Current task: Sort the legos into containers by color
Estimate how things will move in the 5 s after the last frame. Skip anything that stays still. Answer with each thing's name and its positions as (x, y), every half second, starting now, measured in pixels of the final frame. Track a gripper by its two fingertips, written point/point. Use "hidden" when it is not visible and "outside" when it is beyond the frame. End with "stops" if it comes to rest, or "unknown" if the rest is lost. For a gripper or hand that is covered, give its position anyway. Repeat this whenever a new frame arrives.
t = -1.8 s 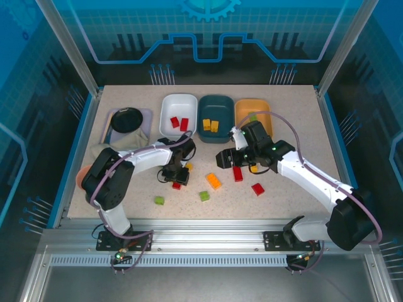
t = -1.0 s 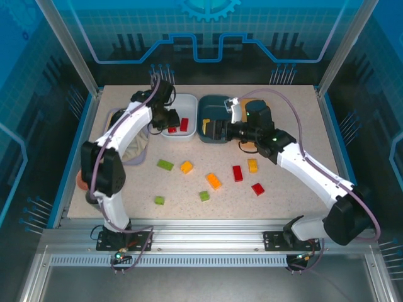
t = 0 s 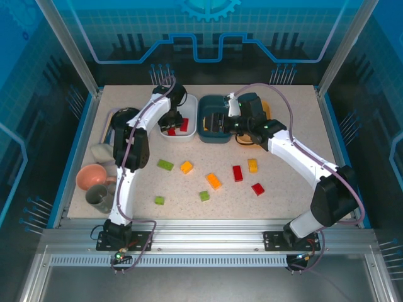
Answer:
long yellow lego brick: (253, 165) (253, 165) (253, 165) (252, 165) (248, 160) (226, 133) (220, 125) (222, 129) stops
robot's left gripper: (166, 131)/(174, 129) (167, 125)/(181, 122) (182, 153)/(199, 146) (187, 172)/(203, 166) (187, 170)/(202, 162) (182, 139)/(197, 129) (182, 138)/(196, 128) (178, 143)/(193, 133) (146, 169)/(163, 156) (131, 200)/(145, 184) (130, 200)/(145, 184)
robot's right gripper: (205, 122)/(217, 123) (219, 130)/(233, 131) (251, 162)/(264, 163) (248, 167)/(258, 167) (247, 166)/(253, 165) (218, 122)/(225, 121) (218, 126)/(224, 126) (216, 127)/(227, 126) (180, 135)/(191, 129) (166, 167)/(176, 157) (161, 171)/(170, 161)

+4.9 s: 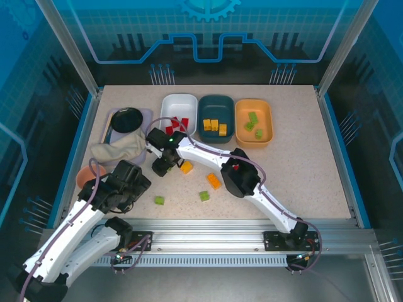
long green lego brick: (165, 165) (166, 165) (187, 154) (222, 134) (248, 118) (240, 120) (239, 120) (239, 120) (239, 120) (239, 120) hidden
long red lego brick: (237, 174) hidden hidden hidden (237, 174) (237, 174) (237, 174) (237, 174) (236, 173) (212, 145) (195, 124)
robot's left gripper: (130, 200)/(145, 185) (130, 199)/(144, 184) (137, 191)/(152, 178) (187, 146)/(203, 137) (211, 133)/(227, 126) (216, 136)/(232, 130) (226, 169)/(242, 163) (231, 177)/(243, 173) (232, 177)/(239, 175) (214, 146)/(220, 144) (178, 115)/(183, 111)
robot's right gripper: (161, 171)/(171, 160) (165, 168)/(170, 163) (171, 157)/(175, 153) (233, 109)/(239, 109) (243, 115)/(247, 116) (239, 115)/(250, 118) (255, 126)/(270, 129) (262, 151)/(277, 153) (263, 157)/(278, 159) (242, 154)/(253, 154) (215, 142)/(226, 143)

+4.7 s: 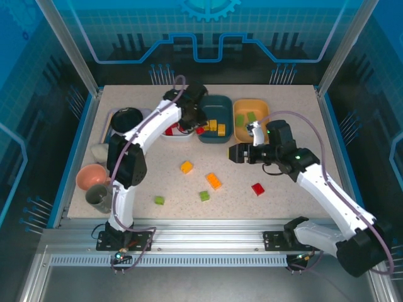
long red lego brick: (198, 128) (194, 120) (190, 113) (188, 109) stops
small green lego brick: (159, 200) (159, 200) (159, 200) (159, 200) (159, 200) (159, 200) hidden hidden hidden hidden (248, 137)
robot's left gripper: (196, 130)/(202, 127) (178, 111)/(182, 106) (180, 115)/(188, 106) (174, 107)/(183, 96) (136, 171)/(148, 158) (114, 201)/(126, 185) (110, 209)/(122, 193) (113, 208)/(124, 192) (157, 174)/(167, 162) (192, 151)/(204, 142) (201, 151)/(212, 143)
robot's right gripper: (228, 152)/(239, 152) (211, 133)/(221, 134) (211, 130)/(221, 132) (206, 142)/(218, 138) (176, 198)/(184, 185) (160, 208)/(166, 194) (160, 207)/(165, 197) (160, 201)/(162, 197) (222, 131)/(226, 129) (247, 133)/(251, 133) (244, 136)/(252, 136)

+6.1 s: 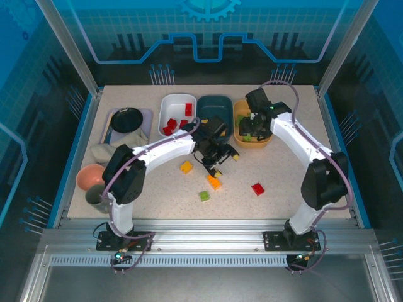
small red lego brick: (258, 189) (258, 189) (258, 189) (252, 184) (230, 161) (194, 125) (180, 112) stops
long orange-yellow lego brick: (213, 181) (213, 181) (213, 181) (213, 181) (213, 181) (213, 181) (213, 181) (213, 181) (213, 181) (213, 181) (216, 162)
robot's left gripper: (222, 174)/(235, 162) (245, 188)/(260, 175) (251, 198)/(264, 189) (255, 194)/(261, 189) (224, 152)/(230, 147) (180, 116)/(185, 112) (176, 114)/(182, 110) (174, 115)/(185, 108) (168, 117)/(182, 106) (162, 179)/(178, 171) (165, 180)/(181, 172)
robot's right gripper: (244, 132)/(258, 132) (265, 130)/(279, 134) (265, 133)/(279, 137) (264, 134)/(277, 137) (252, 131)/(264, 133) (217, 138)/(226, 139) (213, 135)/(223, 136) (211, 142)/(223, 140) (207, 173)/(218, 165) (209, 185)/(219, 177) (213, 180)/(218, 177)

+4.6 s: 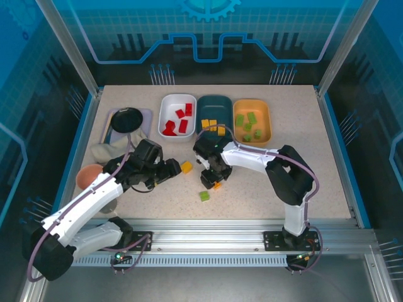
long orange-yellow lego brick: (213, 181) (217, 158) (217, 118) stops
robot's left gripper: (162, 179)/(178, 171) (166, 180)/(182, 172) (172, 172)/(188, 164) (170, 171)/(186, 162) (170, 171)/(185, 162) (155, 180)/(171, 172) (153, 195)/(169, 188) (153, 196)/(168, 189) (153, 196)/(169, 189) (168, 177)/(183, 171) (182, 161)/(198, 154)
robot's right gripper: (210, 185)/(219, 178) (213, 172)/(218, 169) (212, 108)/(218, 107) (212, 115)/(219, 115) (210, 113)/(220, 113) (196, 165)/(210, 159) (197, 197)/(211, 191) (201, 199)/(210, 195) (206, 193)/(212, 190) (245, 130)/(252, 130) (252, 119)/(258, 119)

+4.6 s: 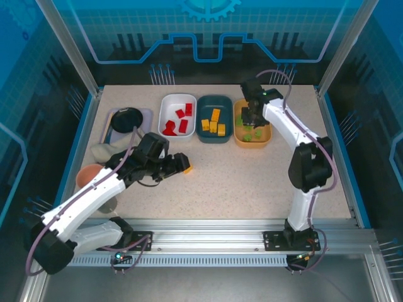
small yellow lego brick: (186, 167) (186, 167) (186, 167) (186, 167) (186, 167) (186, 167) (188, 168) (196, 148) (204, 128) (206, 129) (209, 130)
robot's left gripper: (171, 172)/(187, 166) (183, 160)/(199, 153) (189, 150)/(204, 143) (189, 143)/(204, 135) (171, 158)/(189, 147) (172, 174)/(189, 162) (180, 172)/(191, 163) (188, 160)/(196, 155) (202, 121)/(211, 119) (204, 127)/(213, 126) (204, 131)/(212, 131)
robot's right gripper: (249, 123)/(256, 123) (253, 120)/(259, 120) (257, 125)/(263, 125) (255, 126)/(265, 125) (242, 113)/(256, 114) (219, 164)/(231, 161) (219, 165)/(230, 162) (226, 156)/(237, 154) (233, 124)/(245, 126) (234, 125)/(246, 127) (235, 127)/(247, 130)

